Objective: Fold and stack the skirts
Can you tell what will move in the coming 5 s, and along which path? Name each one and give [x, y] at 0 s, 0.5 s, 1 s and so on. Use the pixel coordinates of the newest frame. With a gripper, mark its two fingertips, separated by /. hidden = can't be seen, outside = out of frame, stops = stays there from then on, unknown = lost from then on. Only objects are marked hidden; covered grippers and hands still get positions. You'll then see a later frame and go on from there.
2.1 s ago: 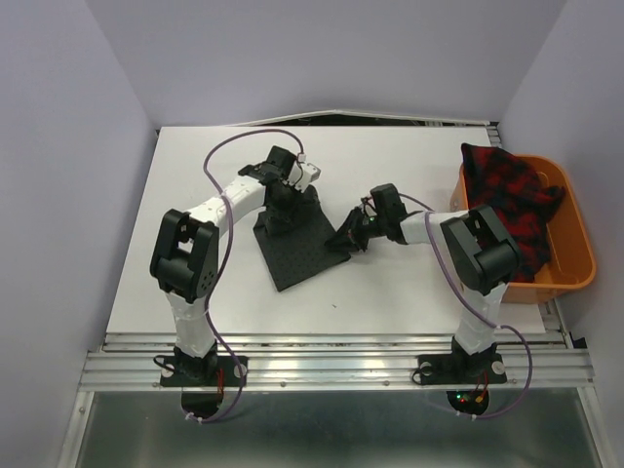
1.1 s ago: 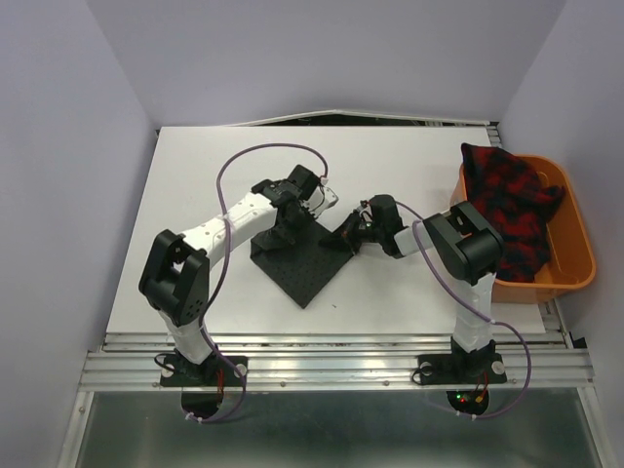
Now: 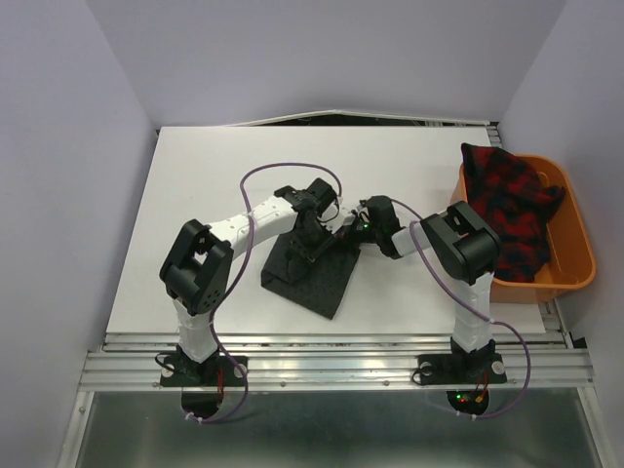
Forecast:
dark grey dotted skirt: [312, 269] [312, 268] [312, 266] [309, 263] [306, 259] [305, 257] [305, 257] [305, 260] [304, 264] [300, 262] [298, 259]
robot's left gripper: [310, 263]/[316, 268] [312, 241]/[331, 262] [283, 228]/[301, 237] [291, 235]/[299, 242] [287, 237]/[297, 242] [282, 189]/[300, 210] [302, 224]/[320, 240] [302, 242]/[325, 258] [311, 251]/[327, 261] [312, 252]/[312, 252] [318, 246]/[318, 246]
robot's right gripper: [319, 244]/[319, 244] [318, 244]/[319, 245] [334, 234]/[341, 238] [347, 258]/[348, 258] [330, 231]/[331, 231] [326, 208]/[334, 209] [339, 259]/[343, 262] [340, 254]/[350, 261] [336, 253]/[340, 257] [332, 255]/[332, 255] [328, 255]/[328, 255]

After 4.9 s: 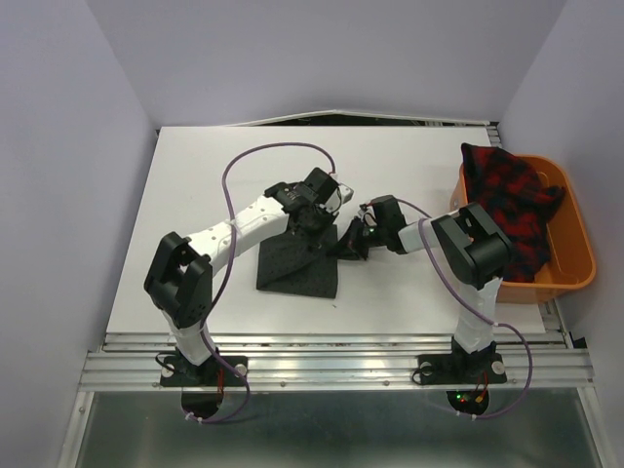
dark grey dotted skirt: [298, 259] [299, 260] [299, 260] [299, 257] [299, 255] [299, 257] [297, 254] [299, 229] [300, 221] [273, 194] [227, 162]
robot's left gripper: [317, 245]/[317, 245] [330, 248]/[330, 248] [332, 256]/[336, 259] [317, 217]/[337, 236] [302, 221]/[311, 225] [309, 239]/[316, 237] [299, 233]/[306, 231] [256, 203]/[278, 206] [286, 204]/[312, 215] [269, 204]/[291, 207] [207, 168]/[229, 168]
robot's right gripper: [329, 255]/[329, 255] [327, 255]/[327, 255] [327, 255]/[327, 255] [332, 247]/[340, 252] [335, 222]/[344, 224] [309, 267]/[313, 269] [311, 269]/[315, 269] [304, 199]/[322, 193] [377, 142]/[398, 144] [378, 163]/[400, 166] [379, 164]/[401, 167]

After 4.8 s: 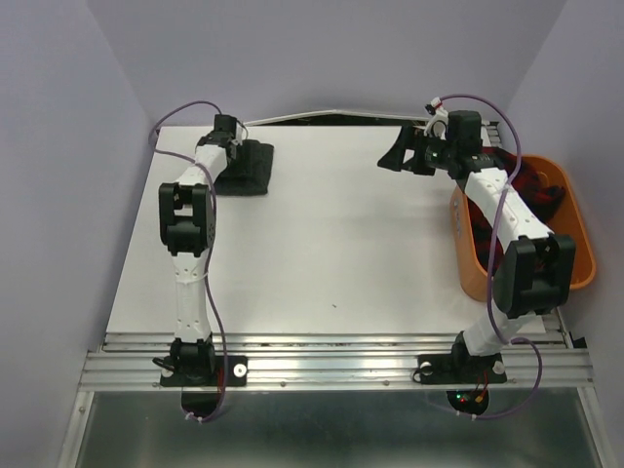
dark grey dotted skirt: [240, 168] [209, 154] stops
red plaid skirt: [511, 209] [511, 209] [511, 209] [511, 209] [511, 209] [511, 209] [511, 209] [509, 206] [513, 180] [515, 104] [400, 157]
robot's left gripper: [225, 177]/[246, 178] [196, 164]/[220, 166] [166, 96]/[199, 102] [206, 138]/[241, 151] [212, 214]/[242, 228] [218, 209]/[248, 225] [221, 209]/[250, 224] [222, 211]/[251, 225] [224, 210]/[253, 223] [231, 201]/[259, 215] [212, 184]/[240, 190]
robot's right gripper: [379, 162]/[401, 166] [379, 164]/[401, 168] [386, 154]/[410, 156] [416, 181]/[448, 170] [442, 174]/[477, 168] [472, 133]/[505, 136] [460, 157]/[486, 162] [477, 151]/[482, 152] [521, 109]/[521, 109] outside outside

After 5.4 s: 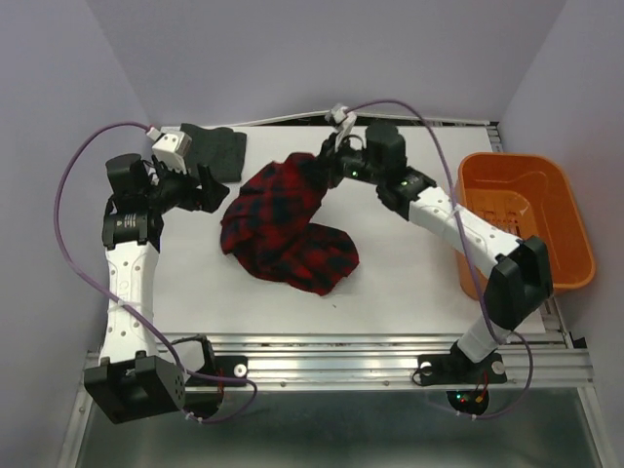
red plaid skirt: [286, 228] [265, 248] [345, 232] [383, 228] [348, 238] [342, 235] [344, 235] [342, 231] [340, 228] [338, 224] [340, 215]
robot's left gripper: [201, 181]/[229, 189] [198, 198]/[224, 213] [190, 191]/[215, 200] [195, 188]/[218, 198] [190, 200]/[217, 215] [235, 220]/[252, 241] [266, 228]/[277, 243] [270, 223]/[281, 238] [285, 210]/[286, 211] [229, 194]/[246, 198] [230, 247]/[241, 273]
robot's right gripper: [300, 167]/[300, 167] [254, 218]/[254, 218] [324, 161]/[325, 161] [341, 153]/[341, 153] [254, 267]/[265, 248] [332, 212]/[348, 191] [366, 216]/[382, 202] [344, 200]/[353, 194] [349, 194]/[350, 193] [359, 201]/[360, 200] [366, 157]/[367, 156]

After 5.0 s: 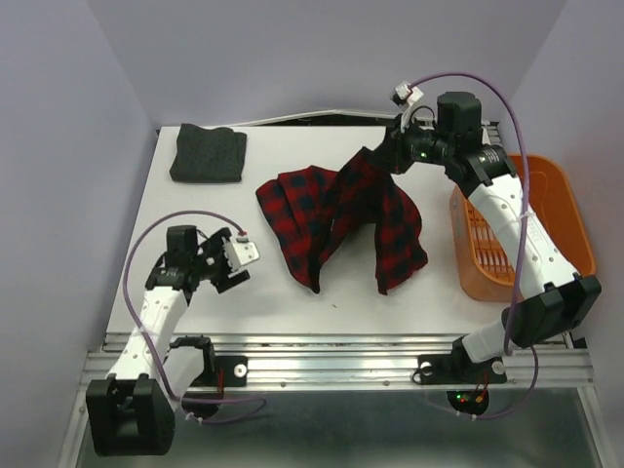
red plaid skirt: [340, 214] [338, 194] [337, 178] [338, 174] [342, 171] [338, 170] [336, 176] [335, 217] [326, 255] [319, 249] [318, 245]
robot's left gripper: [230, 247]/[241, 274] [277, 243]/[293, 270] [308, 247]/[331, 271] [304, 232]/[330, 245] [285, 217]/[297, 220] [246, 173]/[246, 173] [225, 139]/[225, 139] [209, 190]/[209, 190] [231, 198]/[231, 198] [251, 170]/[262, 180] [223, 167]/[245, 182]
robot's right gripper: [366, 157]/[367, 156] [361, 122]/[363, 122] [360, 103]/[362, 104] [362, 100]/[363, 101] [362, 100]/[363, 100] [385, 87]/[387, 87] [406, 98]/[408, 97] [429, 151]/[431, 149] [396, 175]/[398, 174] [373, 175]/[395, 172] [384, 171]/[401, 166]

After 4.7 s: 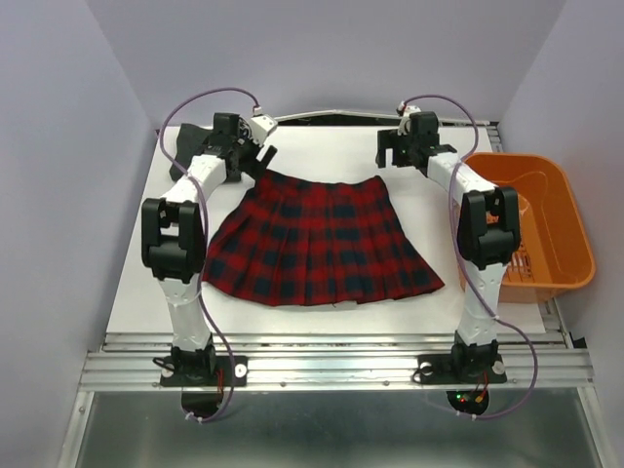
red plaid skirt: [318, 245] [318, 245] [313, 241] [308, 240] [300, 245] [283, 262] stops
robot's left gripper: [242, 151]/[264, 169] [226, 204]/[239, 213] [248, 217]/[250, 218] [265, 178]/[279, 185] [252, 193]/[270, 202] [269, 212]/[276, 215] [265, 182]/[280, 190] [263, 200]/[281, 217] [244, 238]/[262, 252] [257, 224]/[275, 244] [349, 276]/[355, 301]
robot's right gripper: [376, 160]/[403, 157] [389, 201]/[396, 198] [378, 258]/[378, 258] [333, 240]/[337, 238] [365, 229]/[370, 227] [343, 267]/[344, 266] [333, 205]/[344, 203] [330, 187]/[347, 183] [329, 182]/[341, 178] [332, 177]/[332, 177] [339, 182]/[339, 182]

